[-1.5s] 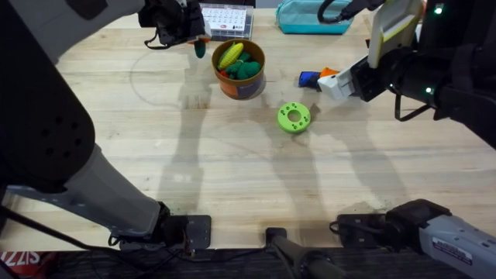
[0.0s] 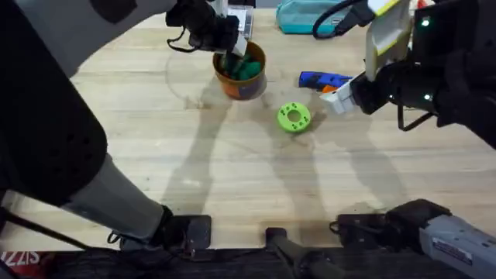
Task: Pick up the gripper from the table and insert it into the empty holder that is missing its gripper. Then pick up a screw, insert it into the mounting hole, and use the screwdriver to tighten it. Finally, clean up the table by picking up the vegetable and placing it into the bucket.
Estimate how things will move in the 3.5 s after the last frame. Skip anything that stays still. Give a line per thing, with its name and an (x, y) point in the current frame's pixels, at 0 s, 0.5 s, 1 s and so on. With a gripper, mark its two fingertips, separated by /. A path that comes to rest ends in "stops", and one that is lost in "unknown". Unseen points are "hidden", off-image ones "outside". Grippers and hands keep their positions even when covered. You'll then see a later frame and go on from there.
left gripper: (224, 54)/(239, 56) (221, 49)/(234, 49) (217, 44)/(229, 43) (213, 44)/(223, 42) (208, 60)/(217, 59) (208, 60)/(217, 59) (208, 60)/(216, 60) (204, 69)/(209, 64)
right gripper: (322, 97)/(325, 88) (322, 97)/(325, 88) (322, 97)/(325, 88) (322, 97)/(325, 88) (322, 97)/(325, 88) (322, 97)/(325, 88) (322, 98)/(325, 89) (332, 101)/(336, 91)

